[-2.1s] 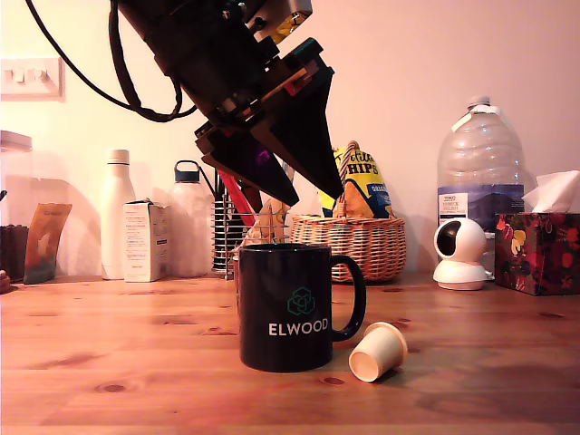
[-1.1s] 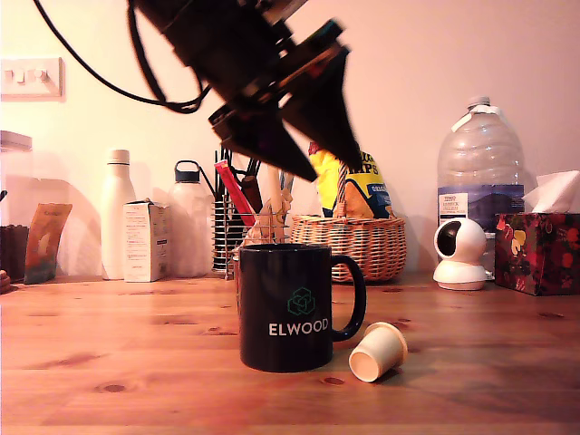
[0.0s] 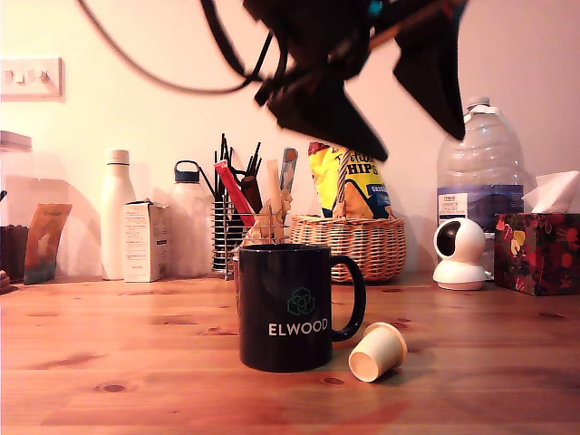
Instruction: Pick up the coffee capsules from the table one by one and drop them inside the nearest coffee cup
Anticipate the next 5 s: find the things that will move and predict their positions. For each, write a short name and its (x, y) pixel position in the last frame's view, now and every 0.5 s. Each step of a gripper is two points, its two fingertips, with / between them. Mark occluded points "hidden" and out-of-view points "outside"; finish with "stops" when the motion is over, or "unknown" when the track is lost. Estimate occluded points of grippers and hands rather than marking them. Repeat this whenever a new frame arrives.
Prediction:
gripper: (387, 179)/(464, 159) (371, 221)/(452, 203) (376, 243)/(458, 225) (378, 263)/(459, 245) (362, 279)/(440, 263) (373, 322)/(452, 314) (354, 326)/(430, 321) (359, 333)/(434, 330) (348, 340)/(424, 343) (370, 311)/(449, 319) (368, 348)/(442, 363)

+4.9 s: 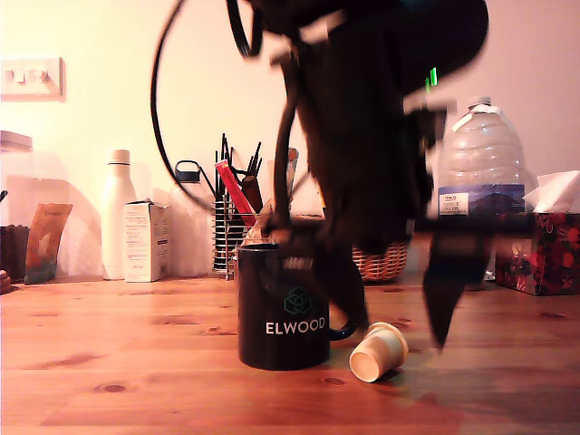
cream coffee capsule: (379, 352) (391, 352) (403, 352) (419, 353) (411, 354) (404, 354) (410, 353) (419, 353) (433, 355) (419, 354) (434, 355)
gripper: (373, 328)/(446, 338) (371, 357)/(442, 373) (385, 354)/(449, 364) (409, 355)/(446, 360) (404, 349)/(440, 355) (393, 341)/(449, 347) (395, 332)/(478, 328) (389, 331)/(469, 320) (395, 363)/(476, 352) (406, 369)/(488, 356) (421, 372)/(466, 367)

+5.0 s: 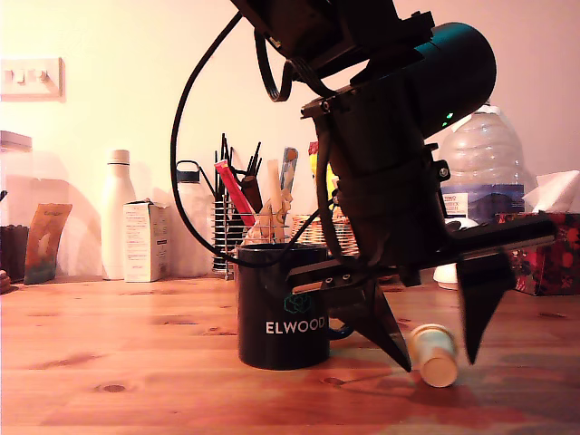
cream coffee capsule: (434, 355) (441, 355) (450, 341) (467, 269) (475, 193) (424, 172) (351, 165) (288, 163) (258, 160) (265, 201) (274, 227)
gripper: (421, 372)/(466, 367) (431, 371)/(464, 369) (434, 370)/(466, 371) (455, 292)/(489, 290) (466, 218)/(504, 213) (407, 147)/(442, 141) (304, 180)/(333, 177) (265, 173)/(286, 167) (243, 168)/(260, 163) (243, 226)/(260, 223) (258, 245)/(276, 244)

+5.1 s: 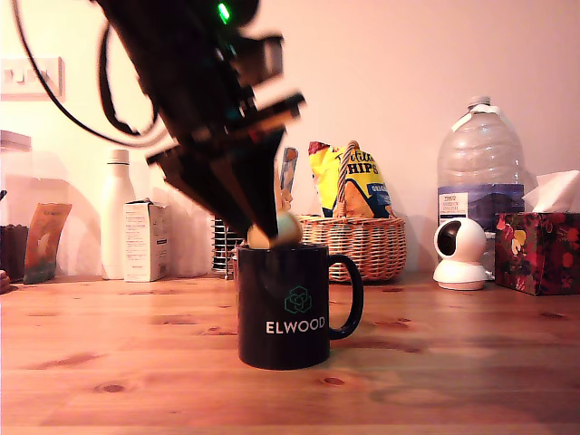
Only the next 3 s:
cream coffee capsule: (275, 232) (287, 230) hidden hidden hidden hidden hidden
gripper: (265, 241)/(282, 239) (268, 236)/(285, 234) (257, 239)/(295, 235) (252, 216)/(279, 212) (228, 77)/(228, 77) (114, 121)/(115, 121) outside

